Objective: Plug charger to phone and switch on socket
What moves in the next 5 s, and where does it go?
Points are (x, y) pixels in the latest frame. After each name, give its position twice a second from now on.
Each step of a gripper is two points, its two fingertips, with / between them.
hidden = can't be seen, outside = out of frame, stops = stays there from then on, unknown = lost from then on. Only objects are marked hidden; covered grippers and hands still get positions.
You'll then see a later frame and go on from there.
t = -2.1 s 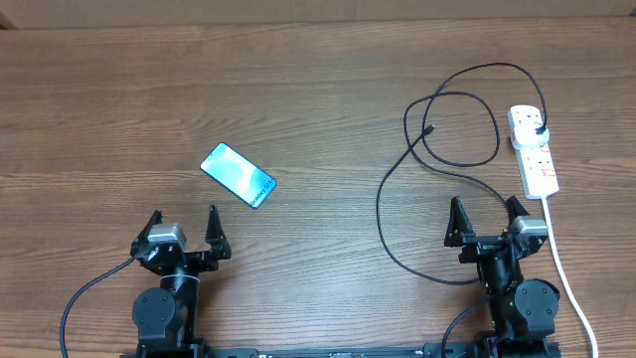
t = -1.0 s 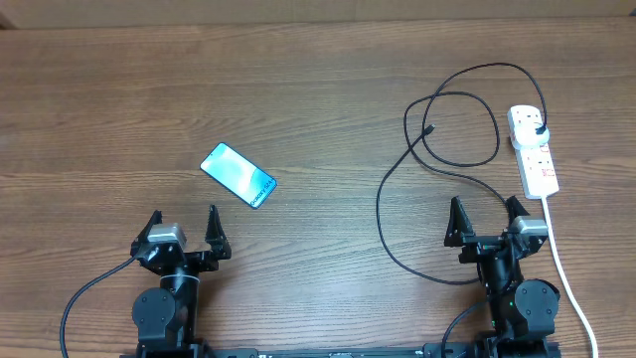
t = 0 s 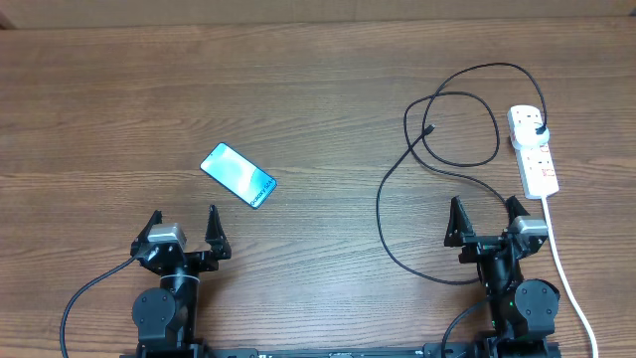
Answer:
robot's left gripper: (161, 213)/(213, 208) (161, 213)/(213, 208) (161, 213)/(213, 208) (161, 213)/(213, 208) (161, 213)/(213, 208) (161, 213)/(213, 208) (161, 213)/(213, 208) (166, 209)/(219, 207) (169, 205)/(223, 207) (167, 187)/(221, 186) (194, 171)/(242, 174)

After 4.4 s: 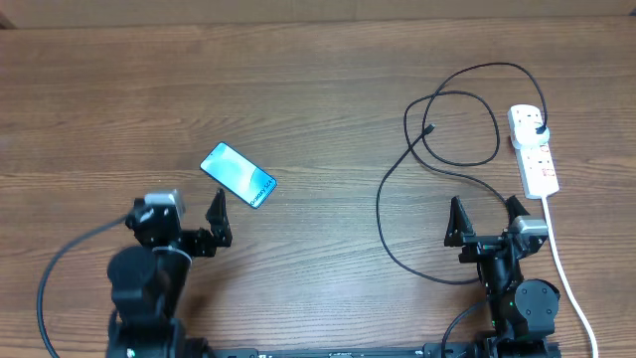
robot's left gripper: (167, 192)/(221, 191) (187, 169)/(237, 171) (213, 178)/(255, 180) (209, 179)/(252, 178) (162, 167)/(212, 150) (158, 165)/(205, 138) (178, 176)/(216, 139) (202, 190)/(227, 143) (203, 173)/(231, 133) (219, 182)/(246, 148) (226, 181)/(255, 149)

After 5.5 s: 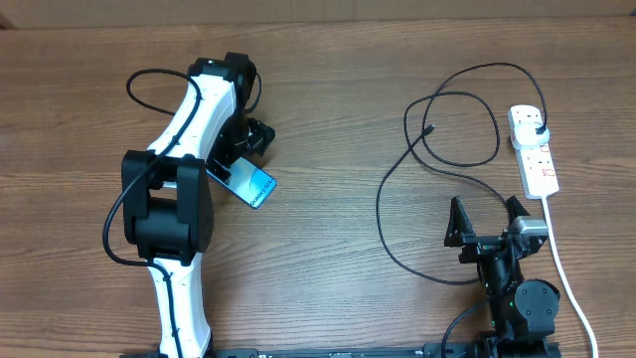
robot's left gripper: (227, 183)/(258, 155) (224, 184)/(255, 156) (225, 193)/(256, 166) (226, 193)/(257, 165) (228, 197)/(258, 167) (230, 196)/(260, 167) (230, 191)/(260, 174) (229, 190)/(269, 172) (224, 184)/(263, 166) stops

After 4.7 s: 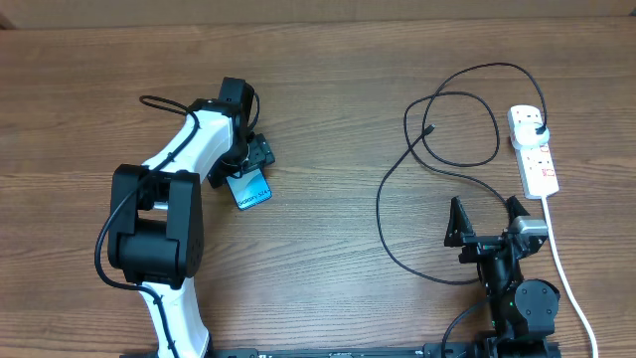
smartphone with blue screen: (240, 175) (240, 175) (242, 177) (246, 182) (249, 176) (257, 172) (269, 171) (280, 168) (288, 165) stops
robot's left gripper: (226, 183)/(261, 167) (228, 182)/(259, 168) (231, 182)/(262, 168) (235, 187)/(265, 173) (238, 177)/(267, 163) (242, 179)/(273, 163) (261, 181)/(290, 163) (276, 179)/(303, 157) (288, 175)/(312, 150) stops
robot's right gripper: (458, 199)/(509, 198) (458, 199)/(509, 198) (458, 199)/(509, 198) (458, 199)/(509, 198) (458, 199)/(509, 198) (458, 199)/(509, 198) (458, 199)/(509, 198) (456, 197)/(507, 195) (444, 203)/(458, 206) (427, 212)/(443, 217) (416, 179)/(440, 192)

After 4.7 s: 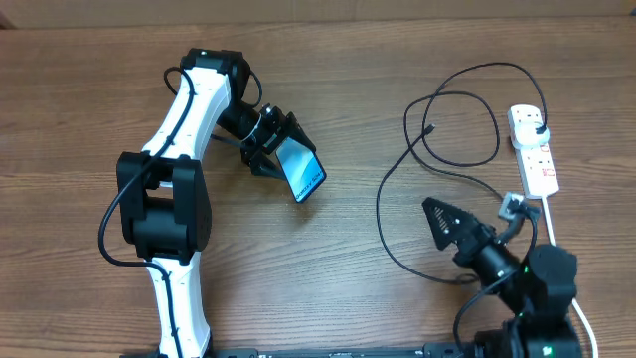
smartphone with blue screen: (292, 164) (293, 164) (293, 163) (293, 163) (294, 162) (294, 162) (294, 162) (293, 162) (295, 164) (304, 159) (315, 152)
robot's left gripper: (290, 174)/(314, 149) (291, 174)/(314, 148) (291, 173)/(314, 148) (291, 173)/(315, 147) (291, 172)/(315, 147) (291, 171)/(315, 146) (291, 171)/(314, 146) (290, 172)/(313, 147) (288, 172)/(313, 145) (287, 166)/(318, 133) (254, 115)/(283, 82)
robot's right gripper: (426, 201)/(446, 210) (385, 185)/(412, 195) (351, 169)/(379, 175) (306, 186)/(344, 189) (296, 172)/(328, 177) (294, 167)/(318, 171) (288, 160)/(306, 163) (297, 165)/(303, 166) (300, 166)/(302, 166) (312, 156)/(312, 156) (338, 145)/(338, 145)

